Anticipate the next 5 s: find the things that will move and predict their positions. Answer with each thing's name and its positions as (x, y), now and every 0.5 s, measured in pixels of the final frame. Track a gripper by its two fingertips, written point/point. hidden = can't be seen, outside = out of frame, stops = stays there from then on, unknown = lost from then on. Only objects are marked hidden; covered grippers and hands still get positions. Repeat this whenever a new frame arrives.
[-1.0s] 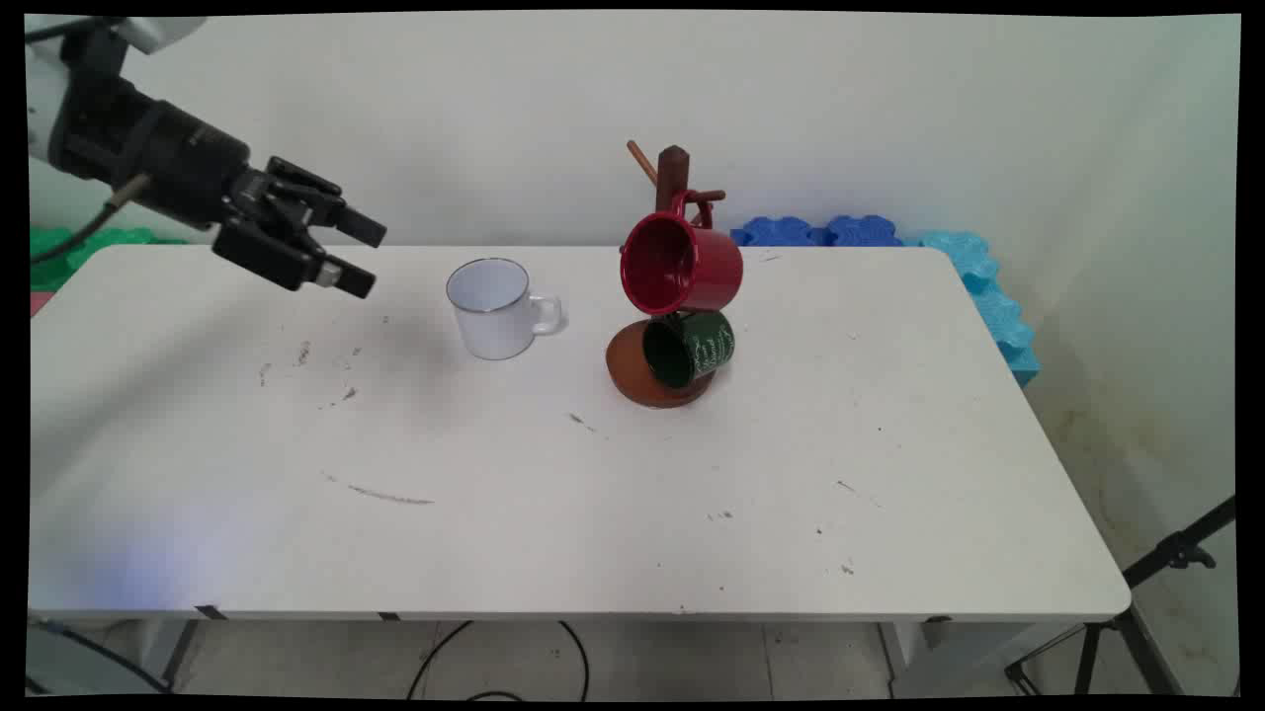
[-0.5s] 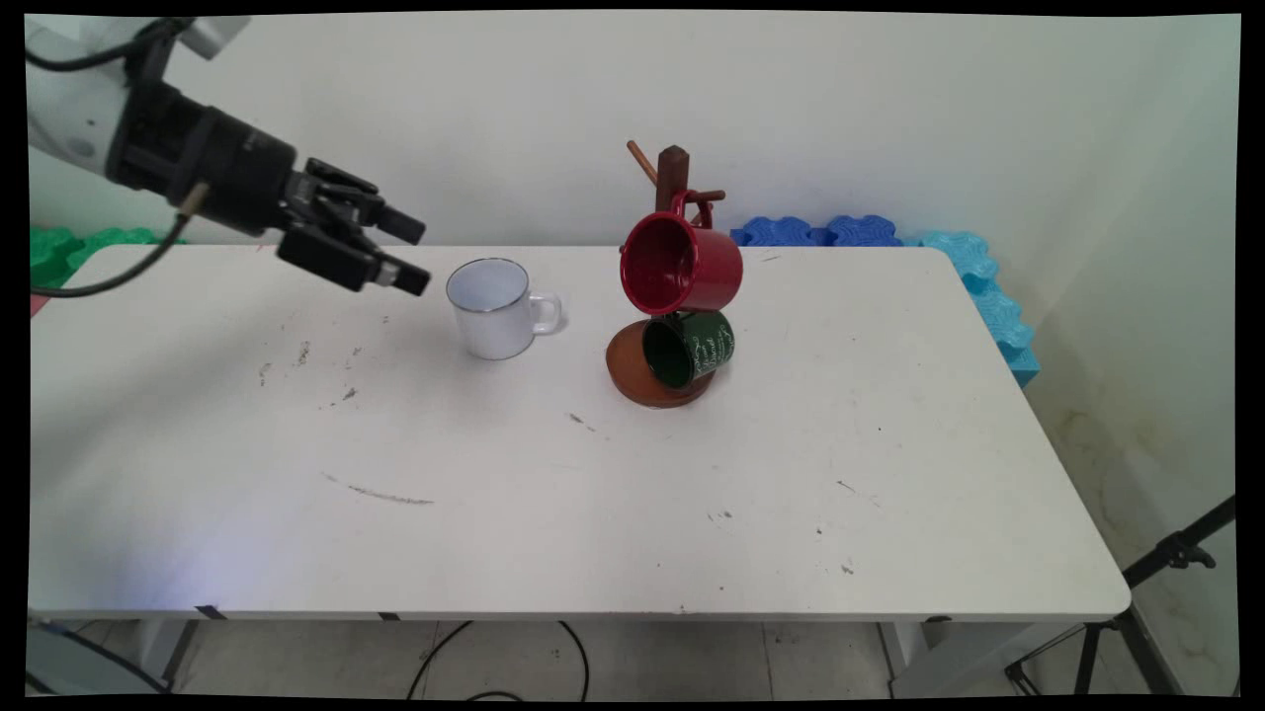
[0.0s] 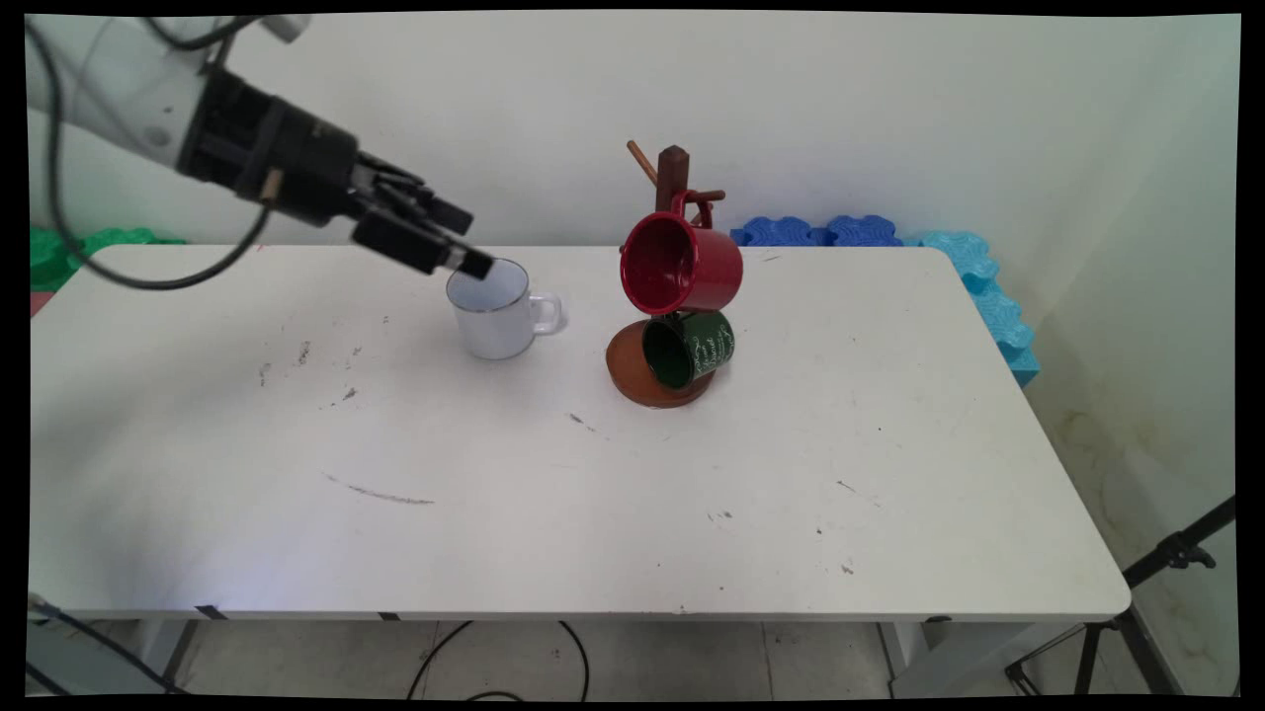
red mug: (682, 259) (682, 259) (682, 259) (682, 259) (682, 259) (691, 260) (706, 260) (718, 263) (726, 271) (686, 299) (593, 361)
robot gripper: (488, 269)/(468, 223) (593, 242)/(566, 220) (678, 253)/(645, 234) (732, 278)/(695, 253) (754, 292)/(718, 261) (750, 292)/(720, 257) (751, 294)/(726, 257) (758, 304)/(737, 263) (760, 317)/(744, 271) (715, 352)/(708, 301) (605, 421)/(615, 362)

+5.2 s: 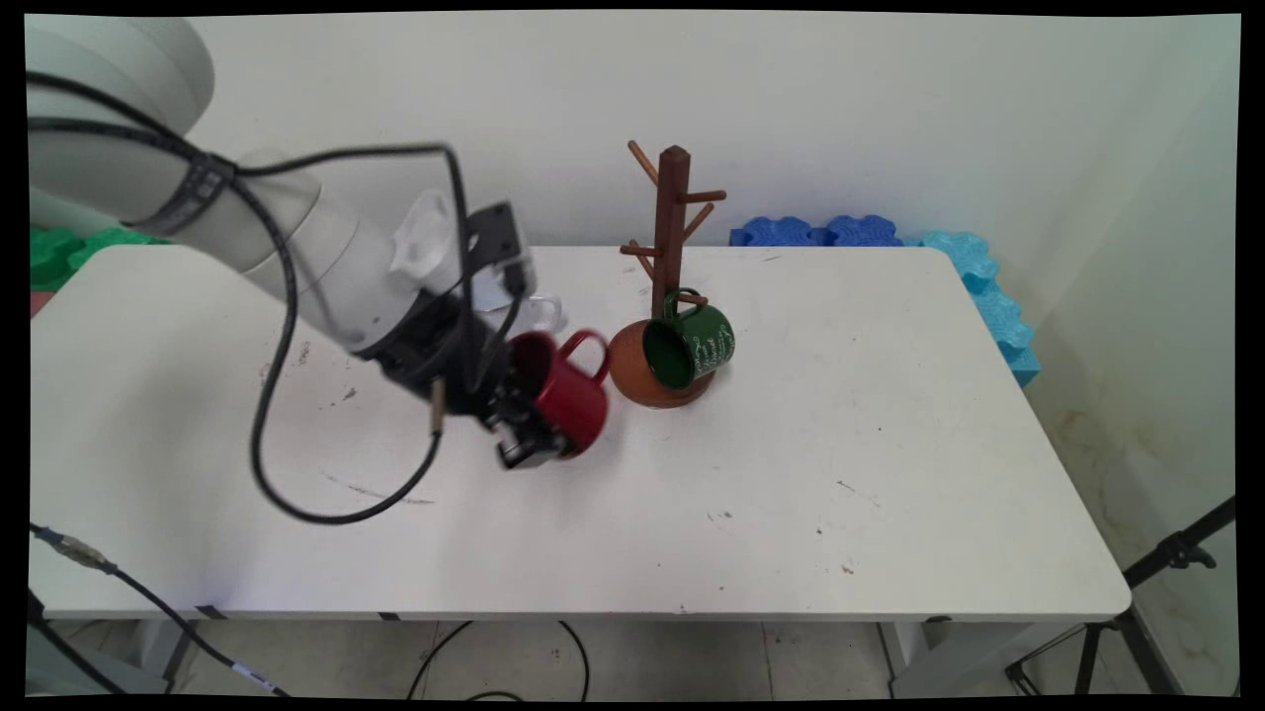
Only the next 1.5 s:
red mug: (551, 391) (501, 436) (482, 455) (492, 462)
robot gripper: (553, 452)/(573, 389) (491, 497)/(516, 434) (477, 516)/(498, 451) (494, 519)/(508, 458)

